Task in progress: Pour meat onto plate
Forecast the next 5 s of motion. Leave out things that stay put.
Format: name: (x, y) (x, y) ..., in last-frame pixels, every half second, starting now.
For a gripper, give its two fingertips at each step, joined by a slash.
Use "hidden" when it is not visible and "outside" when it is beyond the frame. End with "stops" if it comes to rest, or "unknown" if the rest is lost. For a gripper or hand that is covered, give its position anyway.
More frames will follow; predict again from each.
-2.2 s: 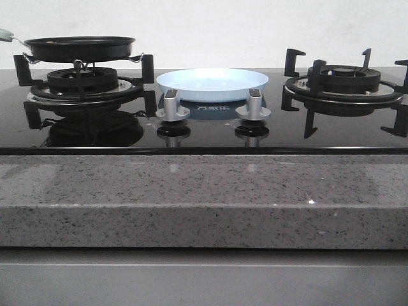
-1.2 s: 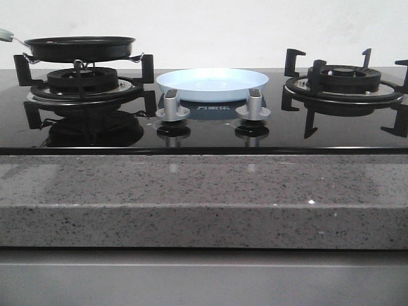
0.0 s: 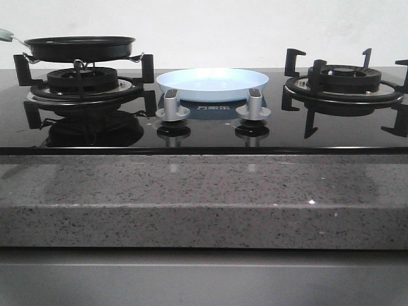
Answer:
light blue plate: (212, 84) (212, 84) (212, 84) (212, 84) (212, 84) (212, 84) (212, 85) (212, 85) (210, 46) (207, 67) (205, 92)
robot's right gripper: outside outside outside outside (280, 28)/(305, 31) (255, 60)/(276, 62) (253, 81)/(267, 83) (255, 79)/(256, 79) (262, 13)/(264, 13) (262, 63)/(264, 64) (262, 68)/(264, 69)

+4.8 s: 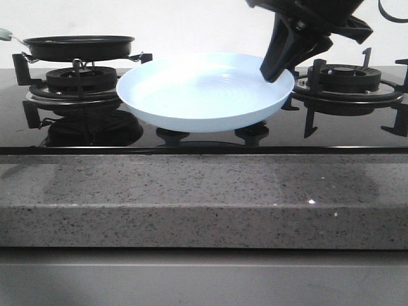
black frying pan: (79, 48) (79, 48) (79, 48) (79, 48) (79, 48) (80, 46) (85, 34) (92, 13) (120, 3) (156, 0) (175, 0)
brown meat pieces: hidden hidden hidden hidden hidden hidden hidden (84, 13) hidden (173, 14) (221, 63)

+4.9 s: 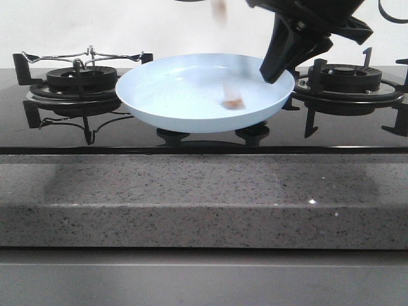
black frying pan: (175, 0) (172, 0) (167, 0) (162, 0) (105, 0) (95, 26) (89, 45) (89, 48) stops
brown meat pieces: (226, 57) (193, 92) (191, 96) stops

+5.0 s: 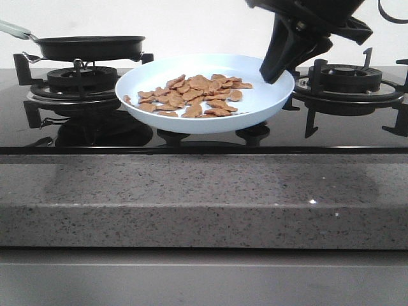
light blue plate: (205, 93) (207, 88) (210, 48) (209, 86) (209, 90) stops
brown meat pieces: (191, 96) (193, 89) (202, 47) (203, 86) (208, 89) stops
robot's right gripper: (262, 69)/(264, 69) (263, 65)/(265, 66) (259, 37)/(261, 38) (251, 74)/(253, 74) (249, 44)/(270, 50) outside outside outside outside outside outside

